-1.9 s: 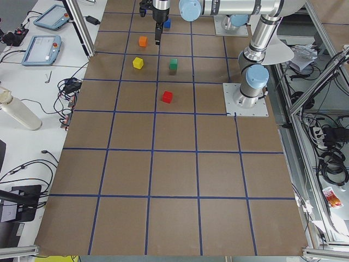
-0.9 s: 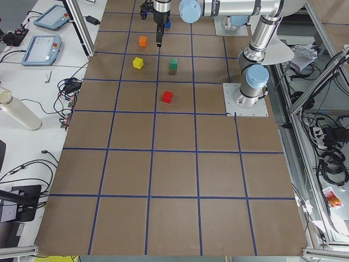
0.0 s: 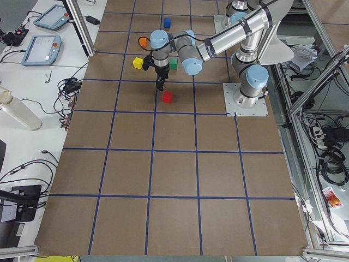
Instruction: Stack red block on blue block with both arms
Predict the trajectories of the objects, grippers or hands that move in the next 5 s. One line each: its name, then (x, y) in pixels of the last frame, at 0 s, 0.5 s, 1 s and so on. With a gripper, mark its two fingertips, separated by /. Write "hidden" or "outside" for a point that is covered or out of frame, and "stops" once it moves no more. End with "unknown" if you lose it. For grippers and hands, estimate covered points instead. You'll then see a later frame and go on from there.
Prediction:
red block: (167, 97) (167, 97) (167, 96) (162, 84) (157, 72) (159, 60) (165, 48) stops
left gripper: (160, 91)/(159, 85) (162, 96)/(163, 90) (164, 100)/(167, 94) (159, 87)/(162, 82) (155, 75)/(157, 70) (157, 62)/(159, 58) (163, 49)/(164, 45) (159, 48)/(160, 44) (153, 51)/(153, 46) (148, 55)/(148, 50) (146, 61)/(145, 55)

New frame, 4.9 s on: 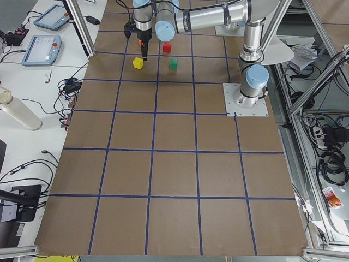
right gripper: (161, 26)/(161, 21) (164, 44)/(163, 39) (165, 49)/(166, 44) (166, 45)/(167, 40) (166, 36)/(166, 32) (166, 29)/(166, 25) (166, 25)/(167, 21) (166, 20)/(167, 17) (166, 18)/(167, 14) stops

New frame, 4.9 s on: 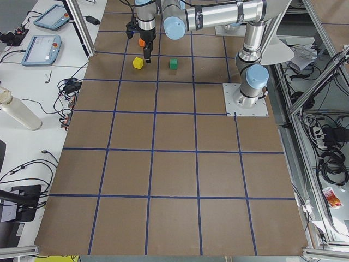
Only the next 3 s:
left gripper: (148, 63)/(147, 57) (148, 62)/(147, 57) (148, 62)/(147, 57) (149, 60)/(148, 54) (150, 53)/(150, 48) (152, 49)/(153, 44) (155, 45)/(156, 40)

